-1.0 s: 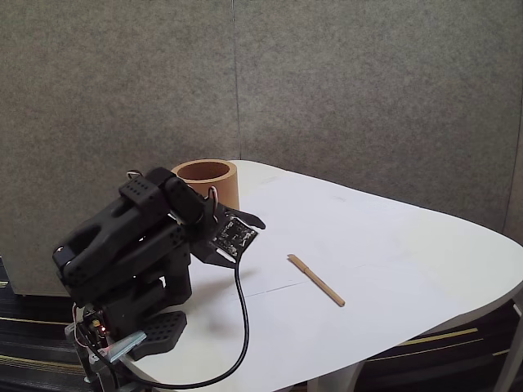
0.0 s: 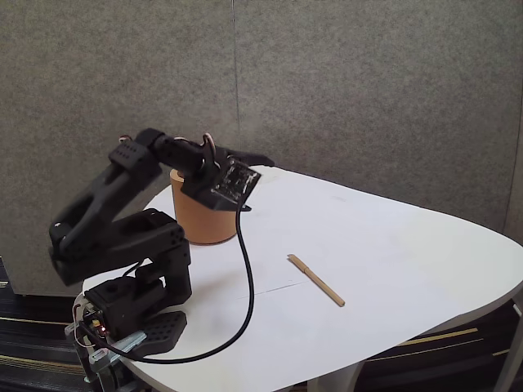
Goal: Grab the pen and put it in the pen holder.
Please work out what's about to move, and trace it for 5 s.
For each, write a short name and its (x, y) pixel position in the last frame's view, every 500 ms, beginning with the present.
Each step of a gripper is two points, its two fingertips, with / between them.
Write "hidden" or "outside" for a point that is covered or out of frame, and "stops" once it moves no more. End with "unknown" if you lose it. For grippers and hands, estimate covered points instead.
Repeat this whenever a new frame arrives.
tan pen: (316, 280) (316, 280) (316, 280) (316, 280) (314, 281) (309, 284) (325, 200) (341, 117) (273, 73) (229, 90) (215, 137)
gripper: (251, 212)/(281, 214) (294, 229)/(324, 238) (287, 281)/(313, 297) (291, 288)/(317, 304) (292, 288)/(293, 288) (294, 290)/(294, 290) (336, 244)/(337, 244) (337, 122)/(337, 122) (255, 70)/(255, 69) (227, 94)/(227, 94) (209, 149)/(209, 149)

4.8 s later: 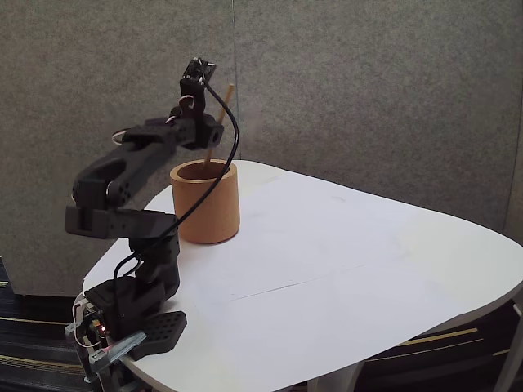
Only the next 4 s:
tan pen: (218, 127) (211, 152) (206, 176) (210, 189) stops
gripper: (214, 130)/(214, 130) (207, 167)/(207, 167) (205, 169)/(210, 156) (205, 113)/(212, 89) (245, 87)/(261, 69) (246, 237)/(270, 237) (225, 274)/(249, 277) stops

